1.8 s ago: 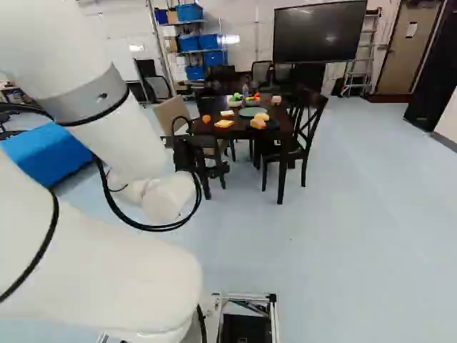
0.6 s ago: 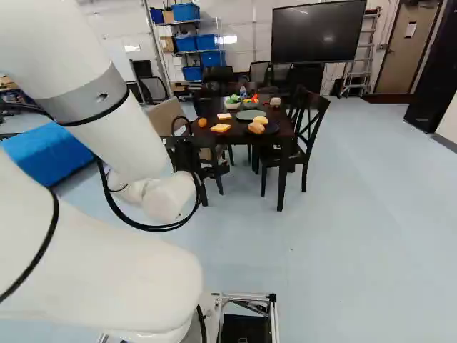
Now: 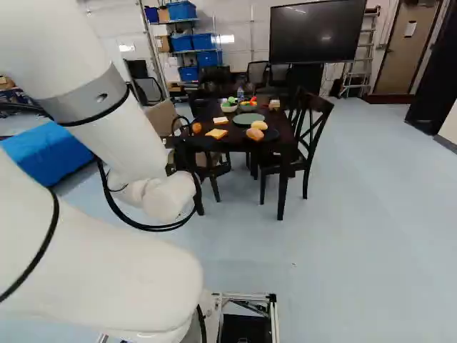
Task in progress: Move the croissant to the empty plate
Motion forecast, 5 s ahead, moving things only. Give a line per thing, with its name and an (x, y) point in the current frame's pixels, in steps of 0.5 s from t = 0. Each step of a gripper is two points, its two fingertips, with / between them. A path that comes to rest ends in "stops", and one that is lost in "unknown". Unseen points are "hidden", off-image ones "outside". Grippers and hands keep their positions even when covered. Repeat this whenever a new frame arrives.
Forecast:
golden-brown croissant: (197, 128) (193, 131) (192, 137) (190, 143) (189, 149) (187, 154) (184, 159) stops
black gripper with red fingertips: (215, 141)/(228, 166) (215, 141)/(228, 166) (215, 141)/(228, 166) (215, 141)/(228, 166) (215, 141)/(228, 166) (213, 141)/(227, 164) (212, 140)/(227, 163) (207, 137)/(224, 158) (201, 132)/(221, 152) (194, 128)/(218, 145) (184, 131)/(211, 143)

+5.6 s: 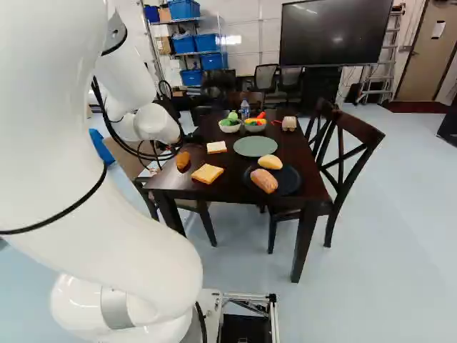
black gripper with red fingertips: (170, 139)/(201, 145) (166, 144)/(198, 144) (163, 148)/(196, 145) (163, 152)/(196, 148) (164, 155)/(196, 151) (166, 158)/(197, 154) (168, 160)/(196, 156) (172, 161)/(194, 158) (174, 161)/(192, 159) (175, 161)/(191, 159) (175, 158)/(192, 155)

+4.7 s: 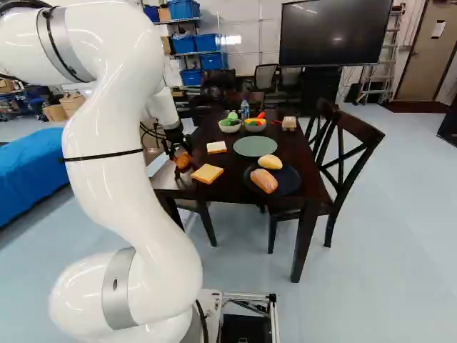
golden-brown croissant: (183, 161) (183, 155) (189, 149) (198, 141) (208, 134) (219, 131) (230, 128) (240, 126) (249, 129) (254, 135) (256, 141)
black gripper with red fingertips: (175, 161)/(191, 159) (176, 155)/(192, 152) (181, 148)/(198, 146) (190, 141)/(207, 138) (199, 133)/(216, 131) (211, 130)/(227, 128) (222, 127)/(238, 125) (232, 125)/(249, 124) (241, 128)/(257, 127) (246, 135)/(262, 134) (248, 141)/(264, 139)

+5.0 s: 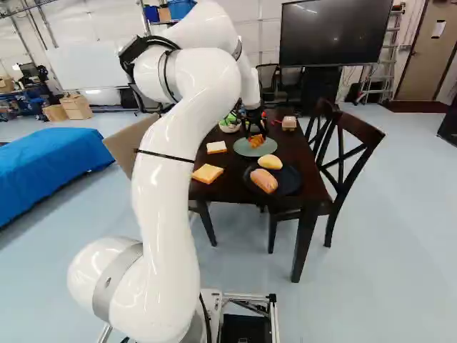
black gripper with red fingertips: (248, 141)/(264, 139) (248, 143)/(265, 143) (243, 140)/(271, 141) (243, 136)/(270, 137) (242, 132)/(270, 133) (241, 125)/(270, 127) (240, 119)/(271, 121) (239, 114)/(271, 115) stops

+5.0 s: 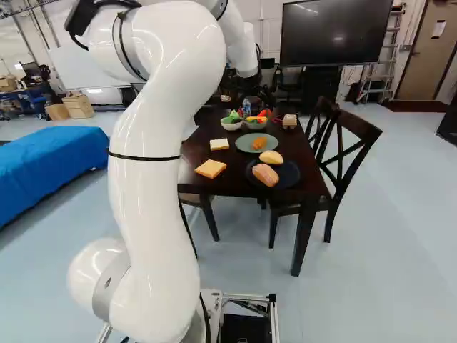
golden-brown croissant: (259, 143) (262, 139) (265, 134) (267, 130) (267, 128) stops
black gripper with red fingertips: (239, 113)/(271, 114) (239, 113)/(271, 114) (239, 113)/(271, 114) (239, 113)/(271, 114) (239, 113)/(271, 114) (239, 113)/(271, 114) (239, 113)/(270, 114) (237, 115)/(268, 116) (233, 118)/(263, 119) (227, 123)/(257, 124) (219, 128)/(249, 130)

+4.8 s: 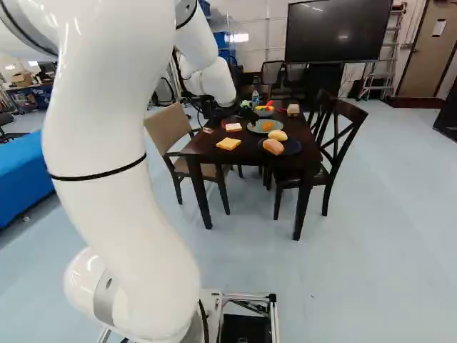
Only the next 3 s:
black gripper with red fingertips: (223, 126)/(253, 127) (214, 129)/(243, 135) (206, 132)/(233, 143) (201, 134)/(226, 152) (210, 135)/(228, 160) (214, 140)/(228, 165) (215, 141)/(228, 166)

